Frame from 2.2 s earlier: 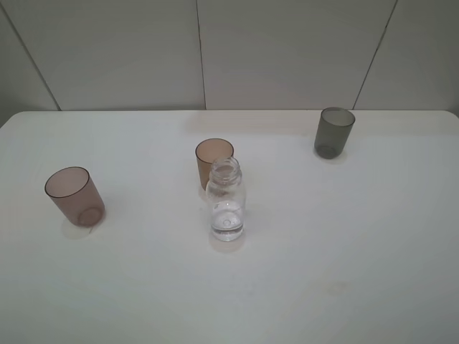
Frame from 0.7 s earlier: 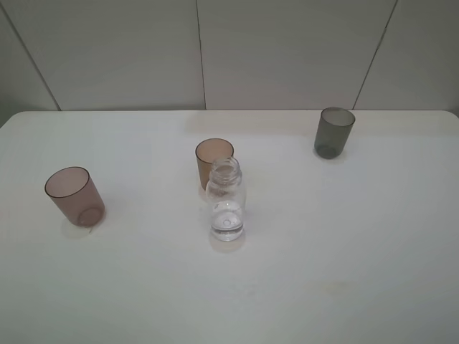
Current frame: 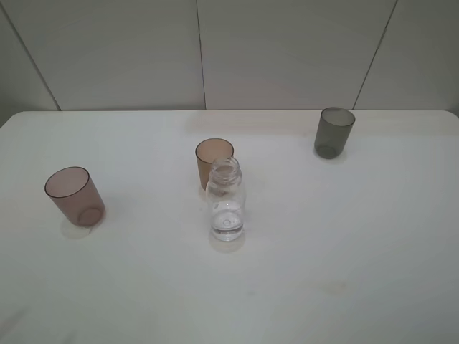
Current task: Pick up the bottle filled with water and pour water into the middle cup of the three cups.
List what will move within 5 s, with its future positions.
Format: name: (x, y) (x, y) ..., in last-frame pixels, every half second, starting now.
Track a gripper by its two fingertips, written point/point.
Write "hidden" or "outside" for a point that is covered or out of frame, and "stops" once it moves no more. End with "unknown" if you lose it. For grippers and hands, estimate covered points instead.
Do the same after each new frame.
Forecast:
black robot gripper: outside outside outside (133, 188)/(169, 232) (177, 200)/(210, 241) (194, 200)/(227, 236) (205, 193)/(239, 226) (211, 188)/(245, 220) (215, 183)/(248, 214) (219, 175)/(253, 204) (223, 174)/(258, 202)

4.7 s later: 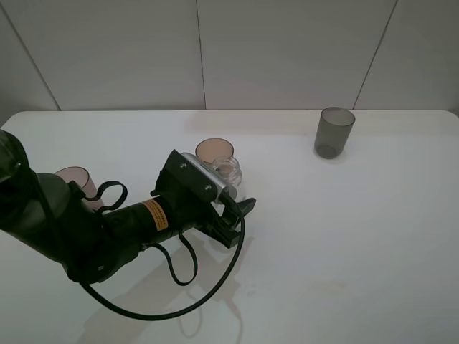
clear plastic bottle: (226, 200) (229, 199) (233, 197) (236, 194) (236, 192) (241, 160) (213, 137) (153, 110) (142, 107) (139, 110) (142, 116)
black robot gripper: (221, 171)/(255, 200) (225, 176)/(259, 204) (229, 177)/(264, 205) (232, 179)/(263, 203) (229, 184)/(262, 201) (231, 157)/(272, 175) (199, 135)/(244, 159) (143, 106)/(189, 131) (135, 98)/(171, 128) (133, 98)/(159, 131) (139, 102)/(155, 137)

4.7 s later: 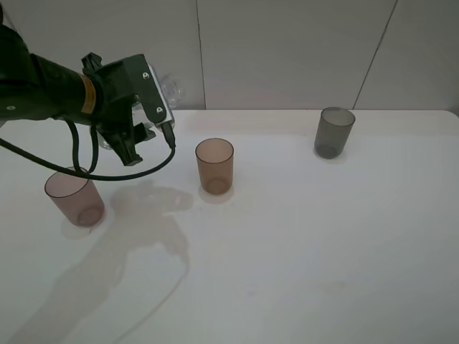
clear plastic bottle: (140, 113) (143, 118) (146, 123) (148, 125) (149, 126) (153, 117) (156, 115) (159, 113) (161, 111) (162, 109) (164, 103)
black robot gripper: (135, 99)/(156, 134) (141, 103)/(155, 139) (147, 107)/(155, 144) (151, 109)/(154, 146) (155, 110)/(153, 146) (160, 100)/(154, 138) (164, 97)/(155, 136) (168, 95)/(156, 133) (172, 92)/(157, 131) (174, 91)/(157, 130) (177, 86)/(159, 125)

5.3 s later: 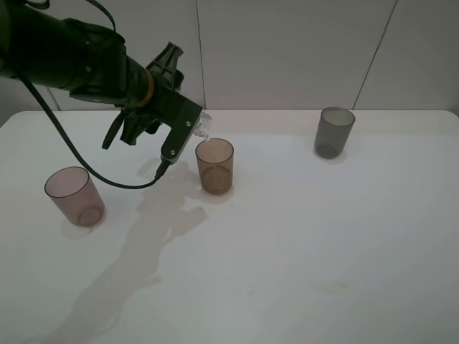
clear plastic bottle: (165, 102) (167, 100) (170, 99) (177, 97) (183, 95) (183, 92) (182, 89) (164, 76) (164, 93) (165, 111) (165, 128)
black robot gripper: (179, 85)/(158, 124) (182, 84)/(156, 121) (185, 83)/(156, 118) (194, 82)/(162, 115) (199, 80)/(169, 112) (187, 78)/(178, 109) (174, 75)/(187, 106) (151, 70)/(184, 90) (152, 89)/(184, 102) (153, 108)/(185, 116) (154, 121)/(189, 129)

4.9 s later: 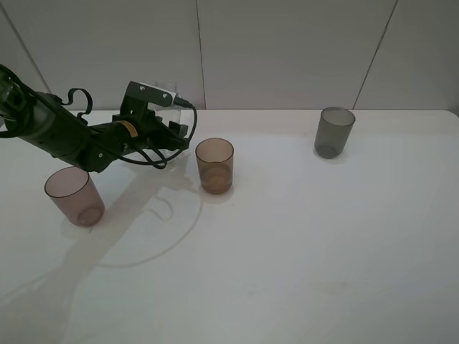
black robot gripper: (155, 121)/(188, 128) (152, 122)/(192, 130) (149, 112)/(193, 121) (146, 92)/(190, 102) (134, 59)/(178, 71) (96, 19)/(137, 29) (47, 0)/(83, 0) outside outside outside outside

